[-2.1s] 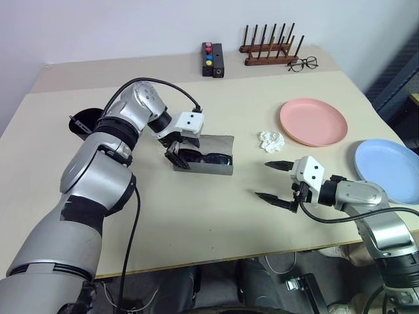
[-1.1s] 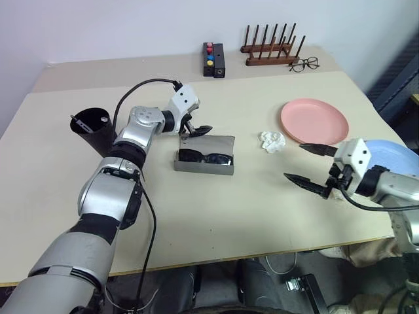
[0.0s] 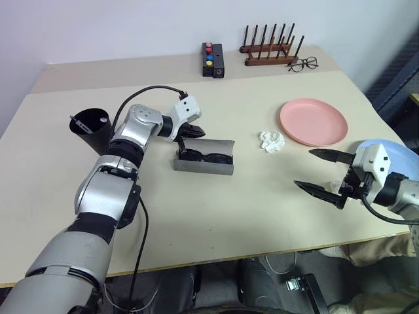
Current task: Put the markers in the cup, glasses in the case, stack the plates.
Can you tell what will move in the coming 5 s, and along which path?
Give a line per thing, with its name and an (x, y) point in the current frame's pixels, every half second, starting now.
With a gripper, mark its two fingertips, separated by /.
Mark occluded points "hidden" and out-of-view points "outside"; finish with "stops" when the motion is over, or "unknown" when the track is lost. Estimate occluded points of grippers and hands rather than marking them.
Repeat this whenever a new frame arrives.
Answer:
grey glasses case: (204, 157) (200, 175) stops
blue plate: (394, 171) (394, 171) (394, 171) (394, 171) (394, 171) (394, 171) (393, 169) (392, 165) (379, 145) (357, 114) (316, 111)
left gripper: (206, 134)/(202, 130) (198, 162)/(196, 159) (204, 123)/(202, 120) (234, 163)/(225, 135) (255, 167)/(242, 141) (259, 175)/(246, 148) (257, 185)/(247, 156) (254, 195)/(247, 164) (254, 194)/(247, 163) (253, 190)/(245, 159) (248, 189)/(238, 160)
right gripper: (293, 181)/(308, 150) (294, 185)/(308, 156) (298, 166)/(318, 141) (333, 157)/(360, 138) (351, 169)/(378, 152) (349, 176)/(373, 160) (351, 176)/(368, 164) (358, 172)/(368, 164) (347, 157)/(354, 149) (326, 133)/(331, 127) (293, 132)/(299, 125)

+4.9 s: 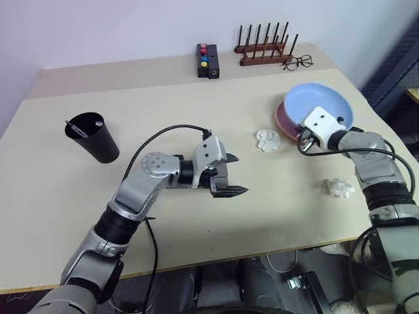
blue plate: (318, 110) (310, 117) (315, 120) (315, 120) (315, 120) (315, 120) (314, 119) (310, 117) stops
small crumpled white tissue: (343, 190) (343, 190) (343, 190) (343, 190) (341, 188) (327, 150) (305, 121) (298, 122) (297, 123) hidden hidden
large crumpled white tissue: (271, 141) (271, 141) (271, 141) (271, 141) (271, 141) (271, 141) (270, 141) (266, 140) (266, 140) (266, 140) (273, 131)
left gripper: (249, 189)/(239, 160) (247, 189)/(236, 160) (246, 194)/(237, 164) (243, 201)/(241, 170) (242, 200)/(240, 169) (242, 197)/(238, 166) (241, 192)/(235, 162) (236, 190)/(229, 161) (235, 188)/(227, 159) (233, 188)/(224, 160) (232, 189)/(222, 160)
right gripper: (296, 130)/(301, 124) (280, 144)/(293, 126) (306, 149)/(320, 123) (335, 196)/(344, 171) (336, 193)/(343, 180) (323, 152)/(331, 145) (299, 124)/(311, 111) (293, 123)/(311, 104) (294, 115)/(311, 102) (271, 133)/(285, 114) (267, 133)/(278, 114)

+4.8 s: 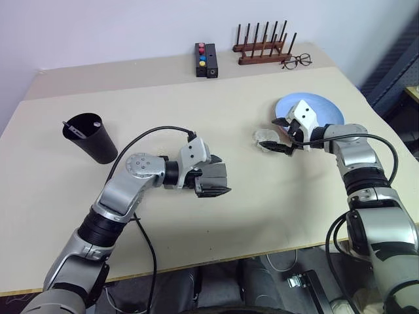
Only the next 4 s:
large crumpled white tissue: (266, 140) (284, 117) (301, 95) (313, 90) (312, 104) (309, 105) (312, 107) stops
left gripper: (232, 189)/(223, 161) (232, 188)/(222, 160) (231, 187)/(221, 158) (230, 186)/(220, 157) (229, 179)/(216, 152) (212, 170)/(195, 145) (175, 192)/(156, 167) (155, 213)/(134, 188) (154, 214)/(130, 192)
right gripper: (259, 143)/(271, 121) (278, 118)/(289, 103) (298, 93)/(306, 84) (312, 87)/(319, 83) (311, 106)/(325, 98) (305, 138)/(321, 121) (322, 174)/(337, 152) (335, 187)/(353, 164) (331, 186)/(349, 166)

